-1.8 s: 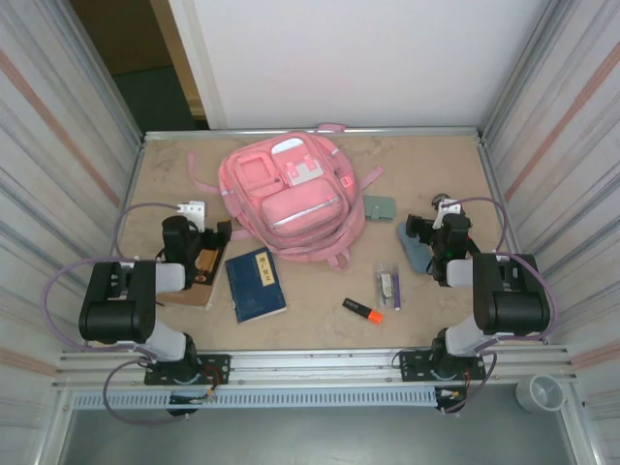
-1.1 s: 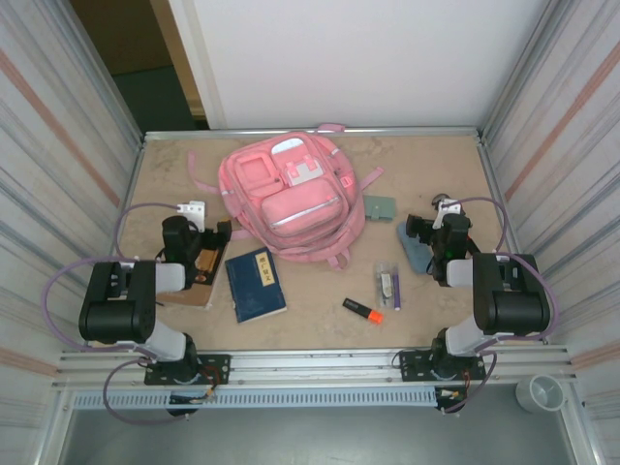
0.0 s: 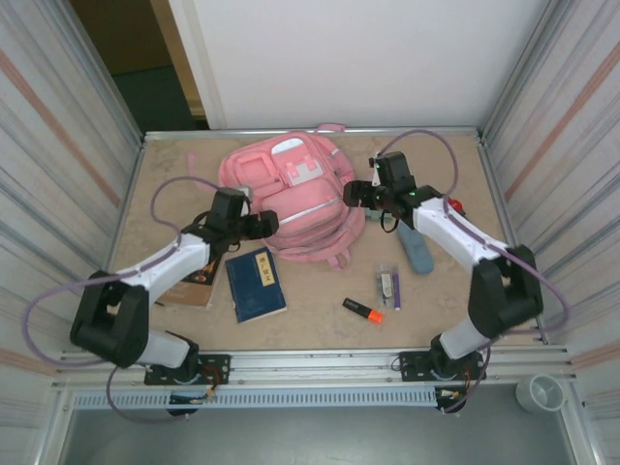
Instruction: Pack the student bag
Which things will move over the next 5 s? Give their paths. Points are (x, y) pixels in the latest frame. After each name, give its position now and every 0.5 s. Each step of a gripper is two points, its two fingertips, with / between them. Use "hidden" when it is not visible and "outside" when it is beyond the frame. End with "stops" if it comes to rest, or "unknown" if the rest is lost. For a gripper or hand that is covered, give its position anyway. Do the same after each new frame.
pink backpack: (293, 197) (296, 196) (297, 190) (294, 189) (300, 199) (302, 201) (302, 201) (306, 200) stops
robot's left gripper: (249, 224)/(274, 221) (275, 228)/(287, 227) (271, 215)/(274, 214) (266, 202)/(269, 201) (298, 228)/(311, 230) (226, 236)/(246, 225) (248, 241)/(258, 234) (261, 232)/(262, 232) (267, 219)/(268, 219) stops
robot's right gripper: (349, 193)/(376, 194) (352, 212)/(360, 214) (347, 204)/(349, 205) (346, 201)/(349, 201) (358, 180)/(366, 182) (342, 187)/(361, 184) (313, 228)/(331, 222) (299, 251)/(315, 243) (280, 265)/(289, 259) (281, 258)/(289, 252) (281, 248)/(288, 243)

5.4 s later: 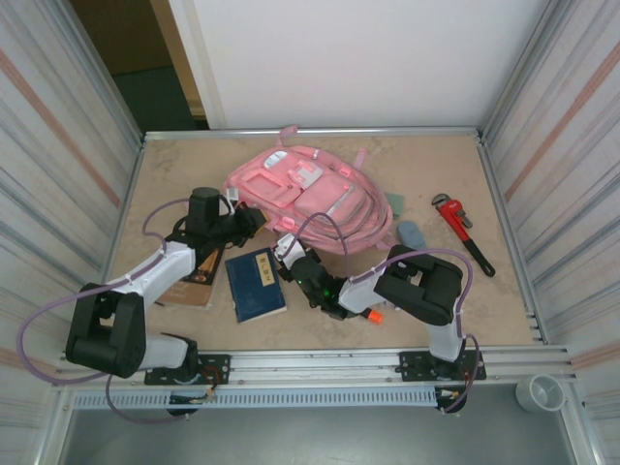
pink backpack: (310, 200) (310, 200) (302, 201) (293, 201) (285, 202) (284, 204) (283, 205) stops
robot's left gripper: (269, 220)/(270, 220) (270, 221)/(270, 220) (270, 223)/(270, 223) (256, 224)/(256, 223) (236, 230)/(244, 223) (268, 220)/(284, 233) (301, 242)/(305, 257) (310, 250)/(312, 259) (308, 252)/(308, 253) (300, 248)/(300, 249) (301, 247)/(301, 247)
robot's right gripper: (281, 245)/(288, 240) (281, 242)/(286, 239) (290, 244)/(290, 243) (319, 259)/(319, 259) (341, 257)/(341, 257) (331, 242)/(331, 242) (328, 237)/(328, 237) (328, 238)/(328, 238) (334, 238)/(334, 238) (332, 236)/(337, 235) (317, 250)/(328, 245)

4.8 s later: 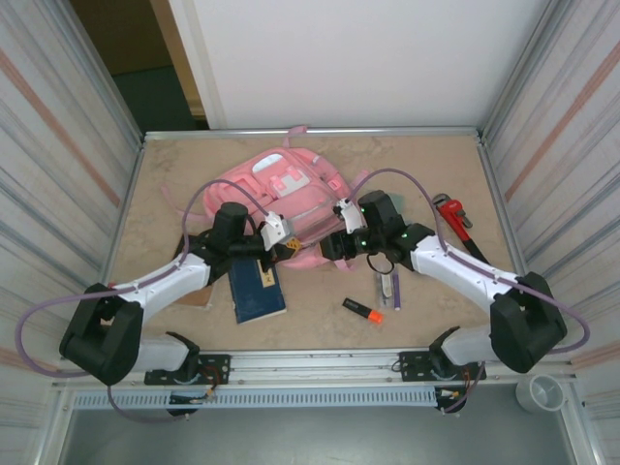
robot's left gripper: (301, 247)/(301, 247) (301, 247)/(301, 247) (301, 246)/(301, 247) (302, 243)/(302, 244) (303, 245)/(303, 245) (302, 247)/(302, 247) (300, 250)/(300, 251) (289, 236)/(289, 237) (281, 235)/(281, 236) (292, 233)/(301, 259) (316, 230)/(322, 243)
robot's right gripper: (320, 247)/(329, 243) (313, 255)/(324, 249) (311, 255)/(317, 251) (315, 254)/(317, 252) (313, 253)/(317, 250) (314, 251)/(314, 251) (336, 243)/(336, 243) (356, 222)/(356, 222) (361, 217)/(361, 217) (339, 230)/(339, 230) (338, 231)/(338, 231)

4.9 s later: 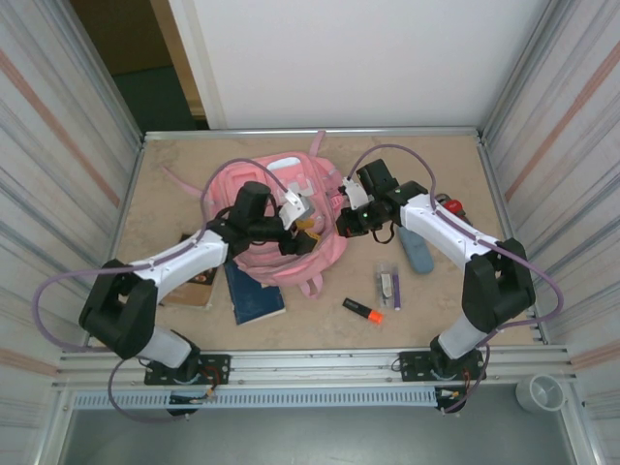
robot's left gripper: (314, 226)/(321, 241) (321, 239)/(324, 244) (320, 241)/(321, 241) (313, 246)/(313, 246) (307, 244)/(307, 245) (322, 232)/(323, 233) (311, 227)/(318, 236) (298, 250)/(305, 257) (299, 248)/(302, 251) (302, 245)/(303, 246) (303, 250)/(304, 251)
robot's right gripper: (338, 231)/(338, 231) (339, 230)/(339, 230) (346, 228)/(346, 228) (361, 212)/(361, 212) (353, 205)/(353, 205) (346, 181)/(352, 180) (344, 209)/(357, 208) (327, 241)/(336, 242) (329, 247)/(335, 247) stops

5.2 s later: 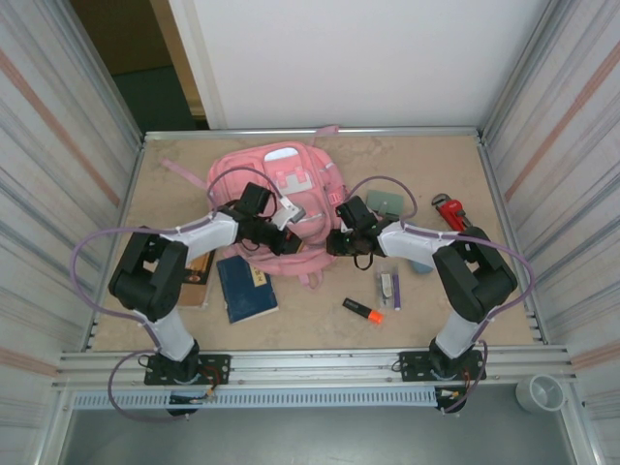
robot's left gripper: (302, 247)/(303, 247) (296, 208)/(297, 209) (288, 161)/(289, 162) (278, 154)/(279, 154) (281, 153)/(282, 153) (281, 155)/(281, 155) (280, 158)/(281, 158) (280, 159)/(281, 159) (268, 196)/(284, 197) (217, 277)/(242, 266) (217, 304)/(234, 292)
robot's right gripper: (331, 246)/(338, 246) (336, 241)/(346, 240) (309, 208)/(320, 206) (319, 220)/(332, 217) (272, 289)/(289, 282) (259, 293)/(277, 289) (268, 289)/(268, 289) (275, 286)/(279, 285) (280, 296)/(291, 292) (267, 283)/(282, 283) (258, 281)/(270, 282)

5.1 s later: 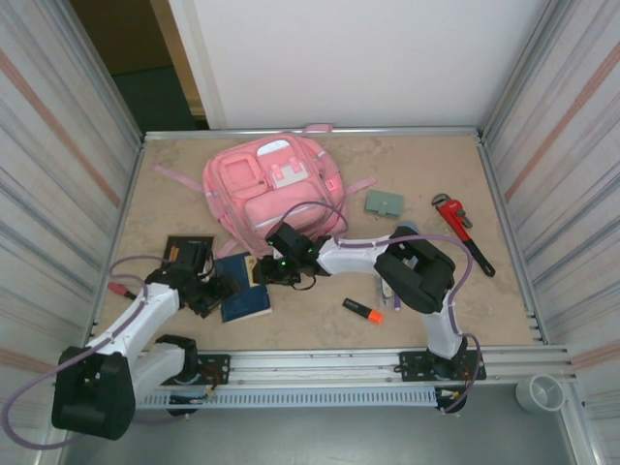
dark blue notebook: (242, 286) (242, 286) (243, 294) (248, 286) (261, 254) (274, 222) (282, 196) (285, 186) (314, 183) (360, 179) (371, 183)
robot's left gripper: (219, 305)/(235, 293) (221, 307)/(235, 296) (221, 306)/(236, 294) (202, 269)/(222, 255) (210, 220)/(230, 213) (265, 211)/(269, 212) (266, 190)/(266, 190) (271, 186)/(271, 185) (281, 194)/(284, 193) (294, 219)/(314, 230) (288, 216)/(302, 229)
robot's right gripper: (256, 280)/(268, 281) (254, 282)/(264, 282) (257, 281)/(259, 281) (255, 297)/(257, 297) (296, 215)/(297, 215) (304, 209)/(305, 209) (313, 199)/(327, 202) (303, 199)/(312, 201) (320, 197)/(321, 197) (391, 184)/(392, 185) (388, 192)/(389, 193)

